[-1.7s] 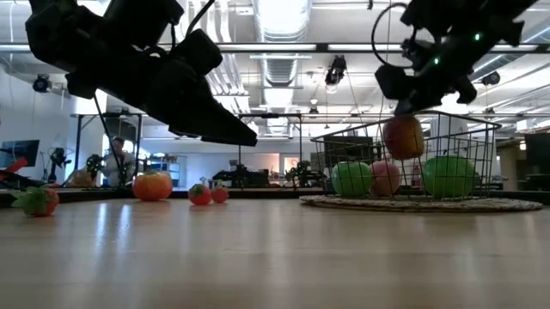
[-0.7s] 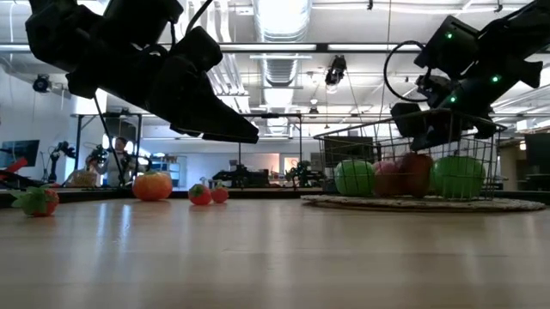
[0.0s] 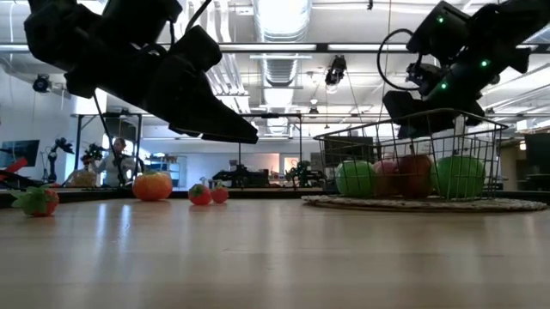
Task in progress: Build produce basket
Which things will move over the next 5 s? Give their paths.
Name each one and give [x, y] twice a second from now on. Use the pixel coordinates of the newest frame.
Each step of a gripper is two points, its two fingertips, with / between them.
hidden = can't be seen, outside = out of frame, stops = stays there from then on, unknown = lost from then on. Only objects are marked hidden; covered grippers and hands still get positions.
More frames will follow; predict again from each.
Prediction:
robot's right gripper: [399, 150]/[409, 150] [388, 117]/[400, 117] [379, 73]/[384, 76] outside outside outside outside outside outside outside outside

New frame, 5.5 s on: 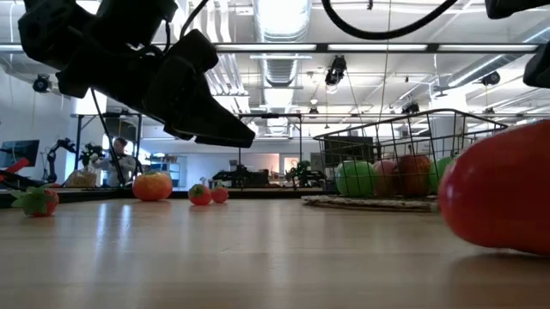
red-yellow mango: [526, 188] [478, 189] [449, 168] [415, 107] [389, 92] [406, 144] [395, 157] [394, 179] stops
robot's left gripper: [250, 144]/[253, 138] [248, 147]/[250, 141] [238, 159]/[239, 155] [239, 158]/[241, 152] [239, 157]/[241, 152] [240, 155]/[242, 149] [240, 154]/[242, 148] [240, 155]/[242, 148] [240, 155]/[242, 148] [240, 156]/[242, 147] [193, 141]/[201, 142]
robot's right gripper: outside [509, 282]/[467, 246] [423, 283]/[416, 255] [375, 124]/[393, 125] [374, 128]/[393, 128] [387, 179]/[406, 179] [378, 185]/[404, 185] [382, 160]/[402, 161] [388, 105]/[403, 106] [472, 70]/[472, 79] outside/[543, 203]

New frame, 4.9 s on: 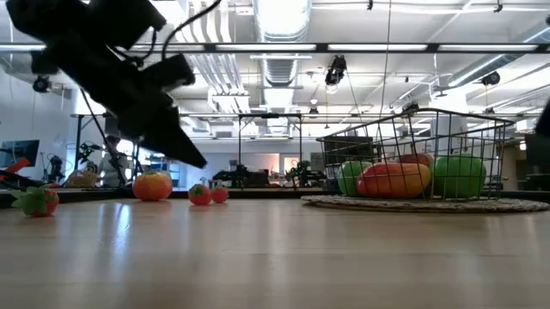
dark green avocado: hidden hidden hidden hidden hidden hidden hidden hidden [467, 53] [444, 99] [425, 141]
robot's left gripper: [200, 157]/[204, 162] [136, 144]/[142, 140] [150, 138]/[149, 125] [190, 166]/[192, 159] [196, 178]/[199, 176] [200, 174]/[202, 171] [202, 171]/[204, 168] stops
robot's right gripper: [548, 200]/[537, 187] outside outside outside outside outside outside outside [462, 102]/[455, 97] [405, 133]/[414, 132] [427, 169]/[437, 167]

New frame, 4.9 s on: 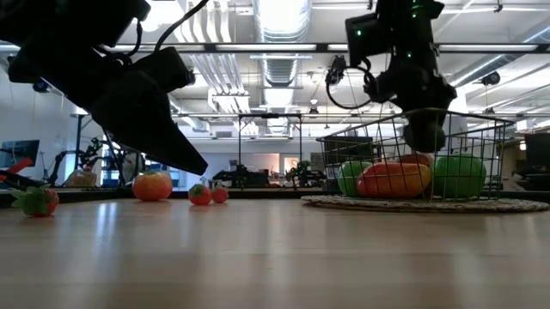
red apple: [415, 173] [409, 170] [405, 168] [409, 171] [413, 173] stops
dark green avocado: [425, 136] [429, 164] [427, 173] [422, 178] [416, 183] stops
robot's left gripper: [203, 171]/[205, 167] [204, 170]/[206, 166] [205, 169]/[206, 166] [207, 167]/[209, 162] [207, 166]/[209, 161] [183, 119]/[183, 101] [144, 123]/[160, 116] [136, 153]/[156, 155] [143, 167]/[165, 170] [144, 170]/[168, 175] [146, 175]/[170, 179]
robot's right gripper: [421, 161]/[432, 161] [428, 190]/[438, 188] [422, 192]/[434, 189] [421, 167]/[431, 165] [413, 112]/[424, 115] [380, 37]/[384, 51] [351, 159]/[359, 156] [390, 187]/[393, 179] stops

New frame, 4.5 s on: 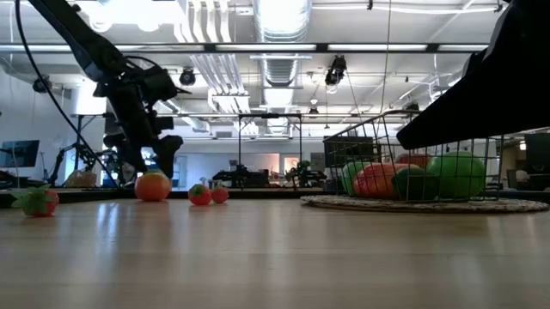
orange-red tomato: [152, 186] [154, 186] [156, 186] [175, 173] [204, 151] [260, 153] [306, 174] [315, 178] [307, 169] [297, 149] [293, 137]
robot's left gripper: [144, 170]/[168, 175] [146, 175]/[170, 179] [150, 182]/[171, 187] [154, 182]/[173, 186] [195, 157]/[207, 156] [271, 136]/[271, 129] [331, 185]/[335, 189] [331, 183]/[330, 185] [331, 185]/[327, 178] [321, 165]/[308, 125] [321, 159]/[302, 112]
robot's right gripper: [390, 188]/[395, 180] [389, 187]/[394, 179] [388, 185]/[393, 179] [397, 183]/[400, 176] [435, 105]/[426, 116] [546, 54]/[499, 90] outside/[548, 130] [412, 230]/[418, 217] [353, 235]/[360, 199] [315, 180]/[317, 134] [288, 219]/[292, 145]

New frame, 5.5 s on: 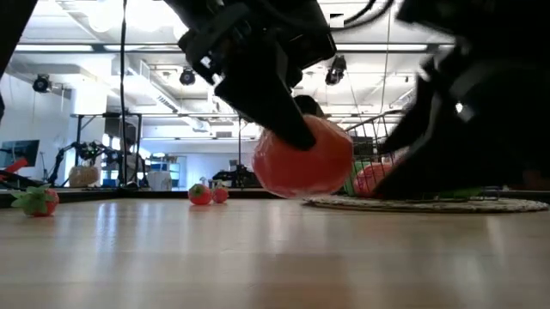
orange-red tomato: [302, 156] [304, 170] [306, 183] [305, 188] [297, 186] [301, 182] [361, 71] [393, 99] [384, 130] [380, 150] [380, 150]
robot's left gripper: [329, 166]/[308, 148] [332, 167]/[309, 158] [333, 151]/[307, 139] [258, 191]/[226, 194] [272, 187]/[246, 189] [229, 192]/[209, 209] [229, 189]/[225, 195] [244, 186]/[245, 188] stops
robot's right gripper: [366, 229]/[376, 184] [364, 265]/[385, 235] [355, 246]/[379, 219] [300, 239]/[329, 210] [273, 237]/[303, 211] [286, 232]/[309, 214] [351, 110]/[371, 109] [384, 123]/[407, 119] [371, 157]/[394, 155] [370, 171]/[392, 167] [370, 172]/[394, 166]

